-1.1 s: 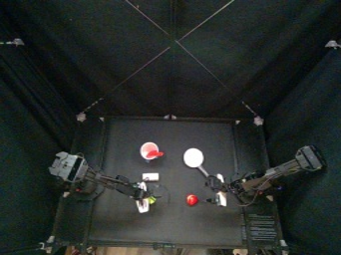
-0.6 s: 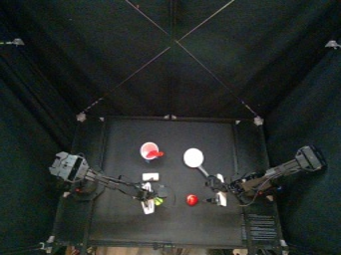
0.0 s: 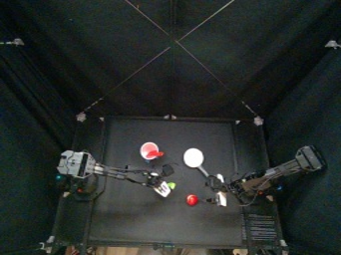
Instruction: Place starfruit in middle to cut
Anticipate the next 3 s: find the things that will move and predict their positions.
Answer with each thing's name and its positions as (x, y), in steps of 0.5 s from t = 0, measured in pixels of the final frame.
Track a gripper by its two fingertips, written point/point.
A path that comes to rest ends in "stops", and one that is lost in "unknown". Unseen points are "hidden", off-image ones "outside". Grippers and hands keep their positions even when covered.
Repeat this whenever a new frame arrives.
green starfruit: (169, 186) (170, 185) (171, 184) (172, 183) (174, 183) (175, 184) (177, 185)
left gripper: (173, 190)/(168, 184) (173, 189)/(169, 183) (173, 188)/(171, 183) (173, 188)/(172, 183) (173, 188)/(173, 183) stops

